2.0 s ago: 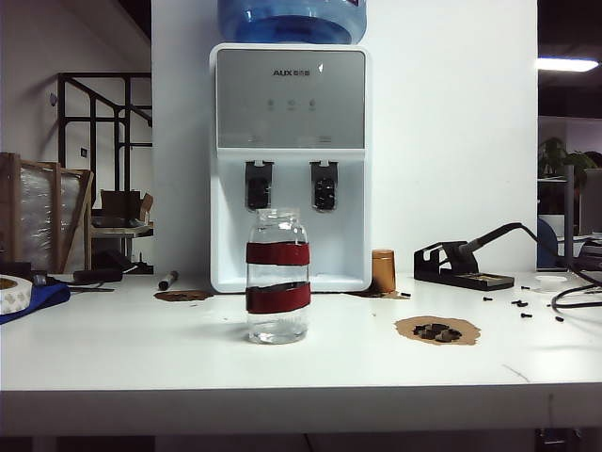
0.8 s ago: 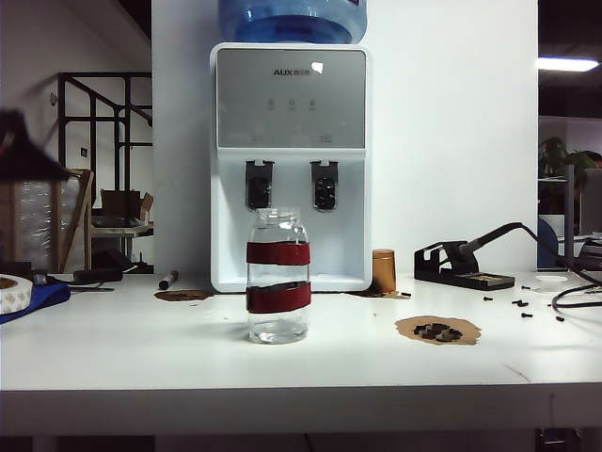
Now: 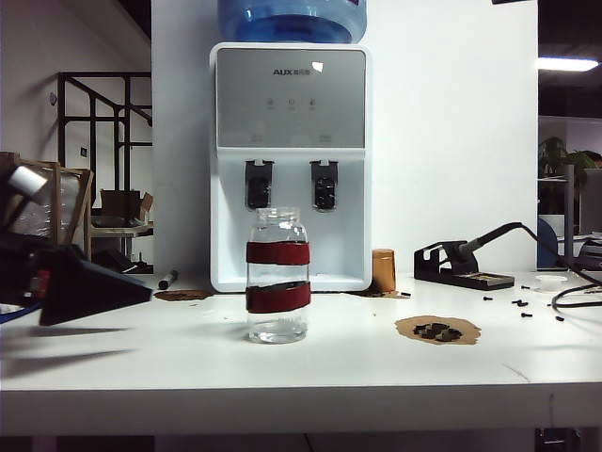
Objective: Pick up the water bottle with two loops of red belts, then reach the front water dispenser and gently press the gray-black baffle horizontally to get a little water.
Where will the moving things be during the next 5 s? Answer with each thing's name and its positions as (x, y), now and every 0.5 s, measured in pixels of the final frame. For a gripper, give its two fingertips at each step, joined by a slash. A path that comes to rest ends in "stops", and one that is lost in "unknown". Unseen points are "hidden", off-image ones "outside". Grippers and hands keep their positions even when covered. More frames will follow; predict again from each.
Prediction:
clear bottle with two red bands: (277, 277) (277, 277) (277, 277) (280, 277) (290, 277) (283, 262) (266, 236) (258, 219) (256, 212) (257, 224) (257, 211)
robot's left gripper: (141, 286)/(148, 294) (205, 280)/(214, 297) (245, 274)/(267, 290) (269, 293)/(290, 310) (296, 286)/(327, 308) (281, 283)/(309, 298) (259, 248)/(290, 258) (254, 229)/(288, 235) (248, 223)/(281, 230) (249, 237)/(282, 244) (251, 221)/(283, 228)
robot's right gripper: outside outside/(496, 15) outside/(496, 14) outside/(491, 35) outside/(490, 34) outside/(490, 33) outside/(478, 24) outside/(475, 22) stops

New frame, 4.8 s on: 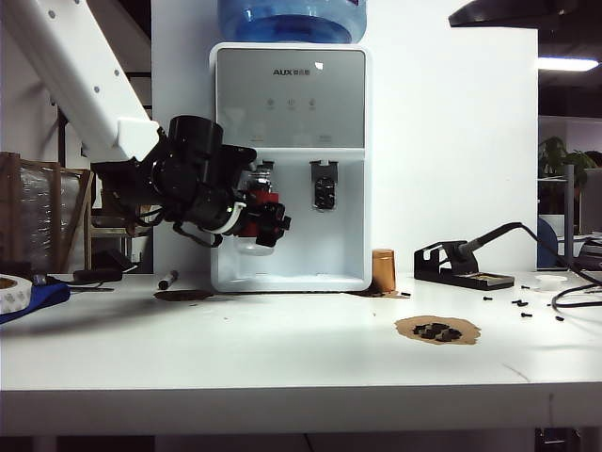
clear bottle with two red bands: (258, 212) (257, 209) (254, 210) (254, 210) (254, 210) (254, 210) (254, 207) (248, 205) (256, 217) (278, 232) (303, 245)
robot's left gripper: (250, 224)/(282, 231) (246, 221)/(278, 228) (244, 222)/(277, 228) (244, 222)/(277, 228) (244, 222)/(277, 228) (244, 222)/(276, 228) (248, 228)/(280, 230) (248, 224)/(280, 223) (257, 231)/(287, 228) (289, 246)/(314, 247) (319, 270)/(344, 273)
robot's right gripper: outside/(473, 20) outside/(468, 18) outside/(467, 18) outside/(469, 21) outside/(469, 21) outside/(469, 21) outside/(471, 23) outside/(471, 23) outside/(469, 18) outside outside

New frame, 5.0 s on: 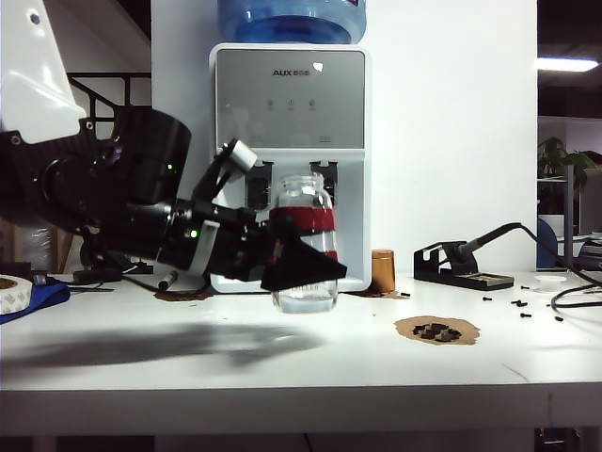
clear bottle with two red bands: (303, 244) (302, 269) (301, 281) stops
robot's left gripper: (320, 267)/(345, 270) (317, 299)/(341, 309) (319, 305)/(341, 321) (315, 308)/(335, 326) (298, 334)/(326, 358) (285, 329)/(302, 346) (197, 311)/(200, 311) (43, 121)/(46, 120) outside stops

